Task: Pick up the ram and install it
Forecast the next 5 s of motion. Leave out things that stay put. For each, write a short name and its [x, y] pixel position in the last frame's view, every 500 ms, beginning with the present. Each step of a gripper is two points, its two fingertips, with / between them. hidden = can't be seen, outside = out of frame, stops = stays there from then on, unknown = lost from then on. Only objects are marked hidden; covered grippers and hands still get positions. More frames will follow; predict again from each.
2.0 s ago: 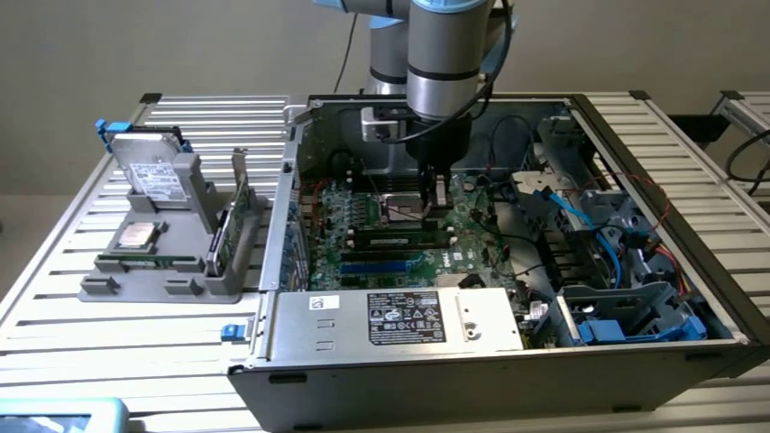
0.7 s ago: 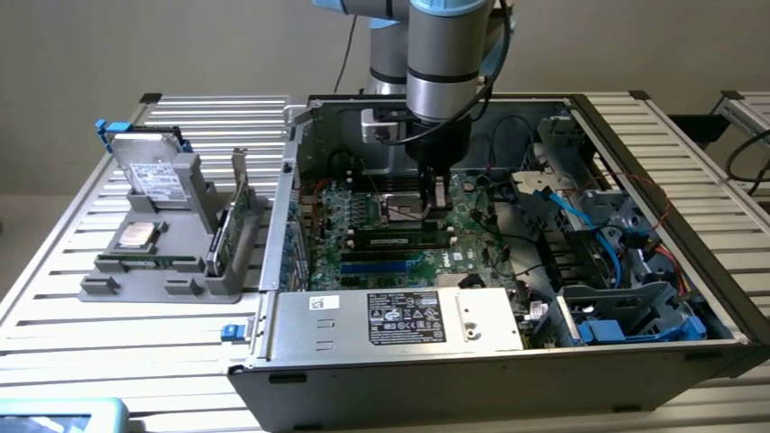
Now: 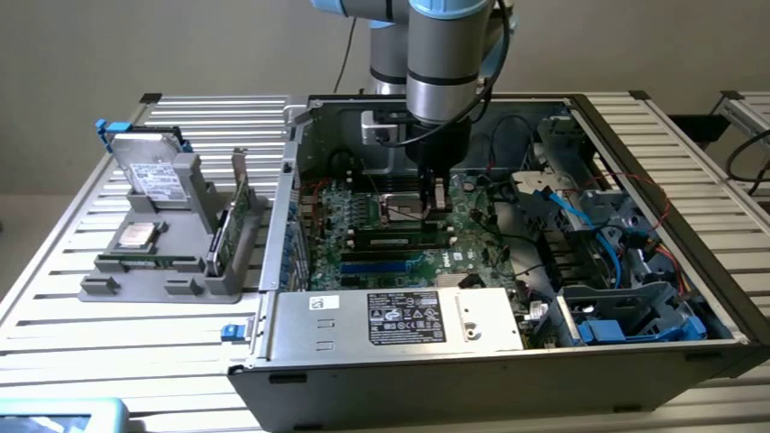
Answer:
gripper: [428, 230]/[428, 231] [428, 231]/[428, 231] [428, 230]/[428, 230] [421, 225]/[421, 226] [407, 226]/[407, 226] [396, 227]/[396, 227] [392, 228]/[392, 229] stops

